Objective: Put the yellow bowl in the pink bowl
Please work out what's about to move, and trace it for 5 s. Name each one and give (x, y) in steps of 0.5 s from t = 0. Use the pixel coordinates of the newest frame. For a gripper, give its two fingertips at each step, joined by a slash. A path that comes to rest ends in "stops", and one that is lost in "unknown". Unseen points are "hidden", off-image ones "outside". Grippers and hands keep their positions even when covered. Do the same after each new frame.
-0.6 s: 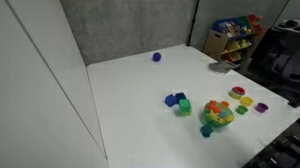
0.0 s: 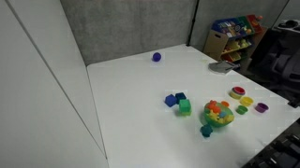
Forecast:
gripper: outside outside outside/(292, 80) (297, 75)/(282, 80) (285, 77)/(271, 81) (279, 77)/(265, 81) (276, 83)/(262, 85) (270, 91)/(258, 93) (265, 97)/(254, 100) (259, 97)/(249, 101) (253, 99)/(250, 100)

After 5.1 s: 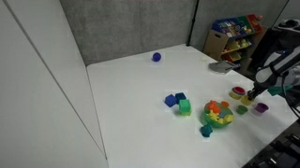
small yellow bowl: (247, 100) (247, 94) (248, 88) (247, 85) (245, 86) (242, 87) (240, 89) (239, 91) stops
gripper: (253, 99)/(250, 100) (256, 94)/(255, 95) (258, 87)/(257, 87) (250, 83)/(249, 83) (247, 83)/(246, 83) (245, 86)/(244, 86) (245, 89)/(244, 89) (248, 89)/(242, 90) (251, 81)/(239, 82) (255, 79)/(241, 81) (268, 75)/(253, 79)

